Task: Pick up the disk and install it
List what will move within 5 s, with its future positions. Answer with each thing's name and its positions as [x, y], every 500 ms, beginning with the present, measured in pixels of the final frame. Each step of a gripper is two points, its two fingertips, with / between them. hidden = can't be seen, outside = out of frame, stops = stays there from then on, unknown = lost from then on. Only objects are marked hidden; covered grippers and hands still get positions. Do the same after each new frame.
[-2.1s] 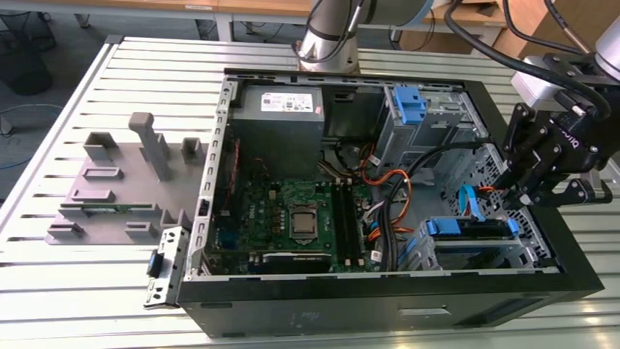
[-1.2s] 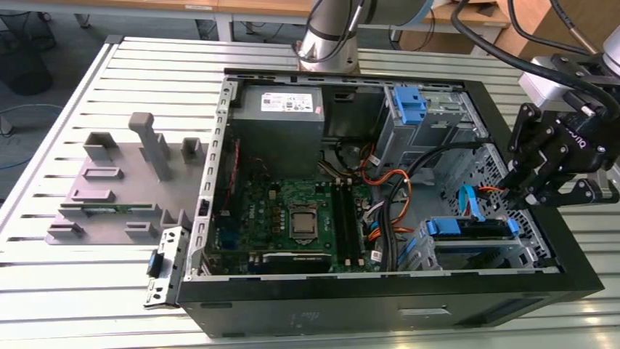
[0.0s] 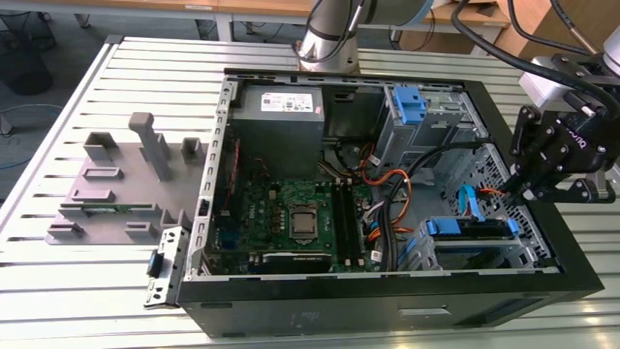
orange-wired power cable connector: [499, 195] [499, 196] [498, 198] [497, 200] [496, 203] [495, 205] stops
gripper: [509, 190]/[516, 203] [511, 195]/[514, 199] [511, 195]/[513, 199] [505, 196]/[507, 200] [506, 201]/[508, 206] [508, 207]/[510, 211] [509, 210]/[512, 215] stops

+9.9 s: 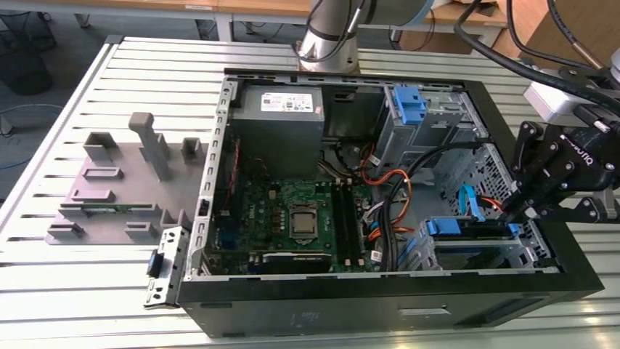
gripper: [511, 210]/[516, 220] [511, 210]/[517, 220] [511, 210]/[517, 220] [513, 212]/[515, 217] [513, 212]/[515, 217] [511, 212]/[513, 217] [507, 212]/[509, 216] [504, 209]/[506, 214] stops

